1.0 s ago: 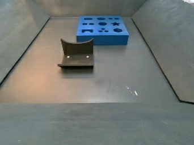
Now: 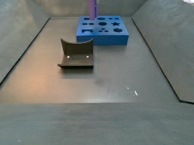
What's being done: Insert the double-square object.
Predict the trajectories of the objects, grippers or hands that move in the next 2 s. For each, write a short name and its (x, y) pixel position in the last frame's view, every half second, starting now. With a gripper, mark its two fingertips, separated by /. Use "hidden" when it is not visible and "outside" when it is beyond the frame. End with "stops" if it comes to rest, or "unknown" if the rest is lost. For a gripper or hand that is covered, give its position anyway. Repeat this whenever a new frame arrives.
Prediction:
purple double-square peg: (93, 7) (92, 9) (91, 11) (89, 13) (85, 13)
robot gripper: (98, 4)/(93, 3) (96, 7)/(92, 6) (95, 11)/(92, 9) (93, 12)/(92, 10) (88, 12)/(88, 10)

